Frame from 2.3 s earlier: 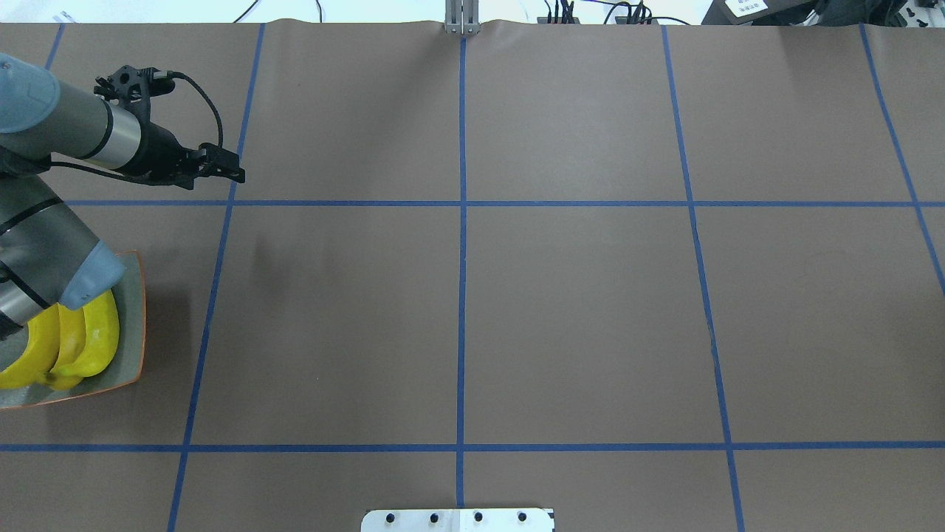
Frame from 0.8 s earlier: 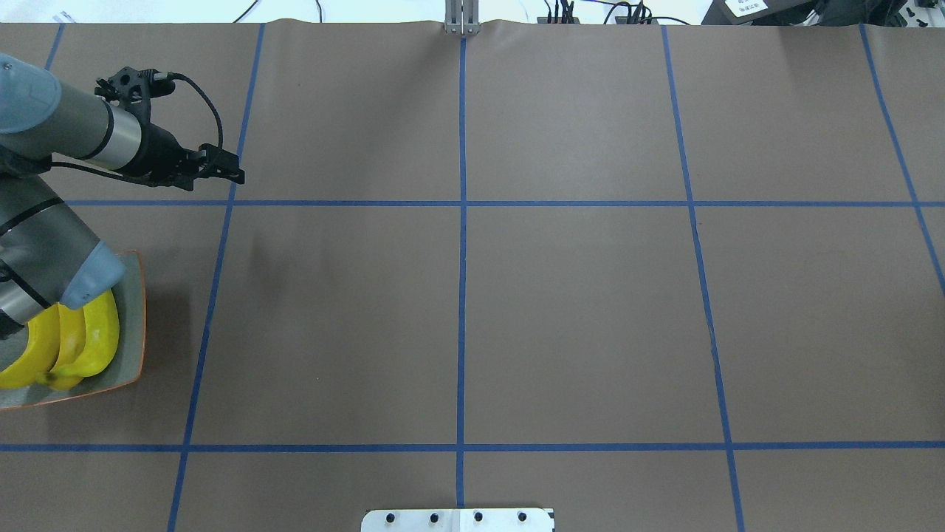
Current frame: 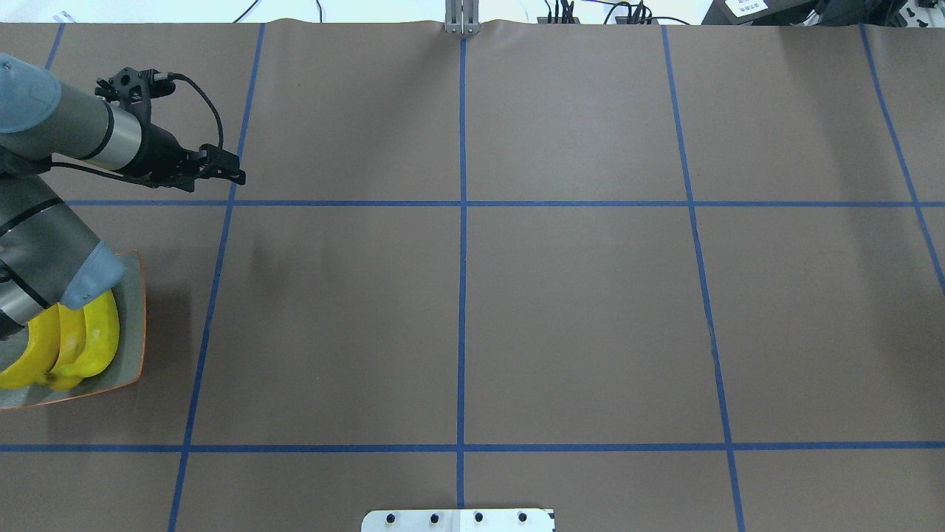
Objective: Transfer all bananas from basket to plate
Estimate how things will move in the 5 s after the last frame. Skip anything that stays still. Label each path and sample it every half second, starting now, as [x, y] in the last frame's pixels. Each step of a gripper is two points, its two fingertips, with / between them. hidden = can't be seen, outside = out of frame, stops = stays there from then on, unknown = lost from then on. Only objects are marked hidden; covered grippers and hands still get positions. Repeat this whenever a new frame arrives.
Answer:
yellow banana: hidden [850, 120] [755, 150] [646, 185] [541, 219] [519, 228] [498, 237] stops
robot's left gripper: [196, 186]/[243, 180] [204, 183]/[251, 176] [241, 180]/[287, 165] [313, 202]/[359, 174] [359, 228]/[406, 196] [392, 241]/[441, 210] [414, 243]/[464, 210] [438, 247]/[490, 213] [452, 263]/[504, 231] [461, 277]/[512, 248] [476, 275]/[510, 256]
robot's right gripper: outside [864, 74]/[891, 73] [725, 99]/[749, 103] [619, 143]/[642, 151] [542, 176]/[567, 186] [508, 187]/[533, 197] [495, 185]/[520, 195] stops

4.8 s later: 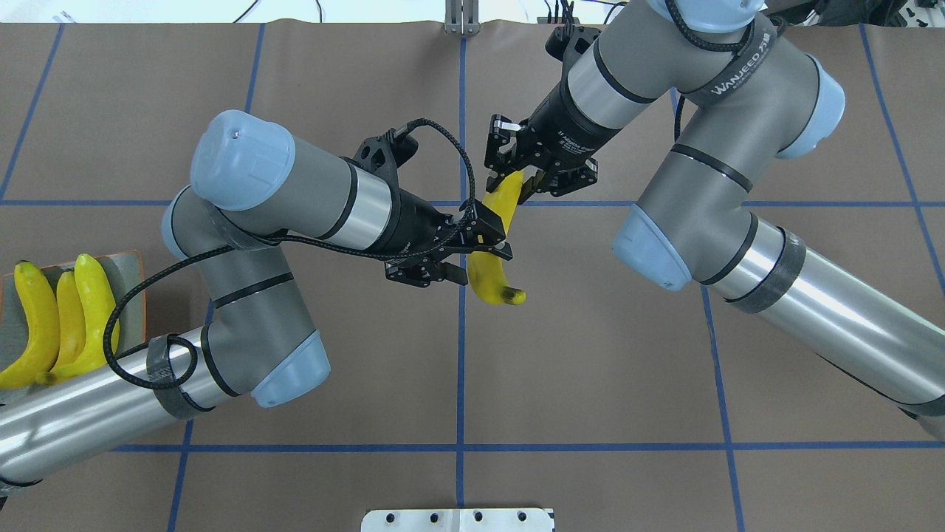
yellow banana: [492, 241] [497, 242] [498, 239] [430, 228] [337, 215] [204, 231] [145, 257] [122, 277] [113, 287] [109, 292] [118, 300]
robot's left gripper: [467, 277]/[511, 252] [485, 273]/[510, 259] [485, 274]/[509, 260] [467, 270]/[491, 256] [339, 258]/[358, 236] [209, 271]/[225, 246] [138, 302]/[155, 278] [111, 321]/[130, 299] [112, 325]/[131, 304] [105, 330]/[126, 310] [102, 336]/[127, 311]
robot's right gripper: [490, 188]/[516, 199] [491, 191]/[516, 201] [481, 183]/[527, 202] [505, 151]/[564, 180] [572, 111]/[627, 145] [604, 111]/[656, 142] [617, 119]/[669, 148] stops

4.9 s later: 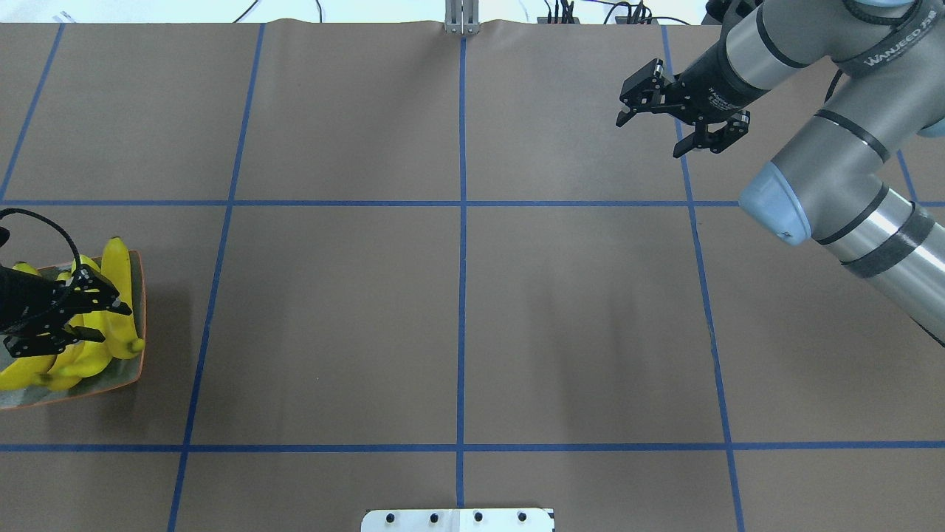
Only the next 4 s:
robot's left gripper: [103, 335]/[127, 312] [74, 338]/[120, 297] [6, 279]/[62, 248] outside outside outside outside stops
robot's right gripper: [620, 124]/[672, 152] [622, 122]/[674, 150] [678, 116]/[731, 140] [789, 148]/[843, 158] [928, 173]/outside outside outside outside outside

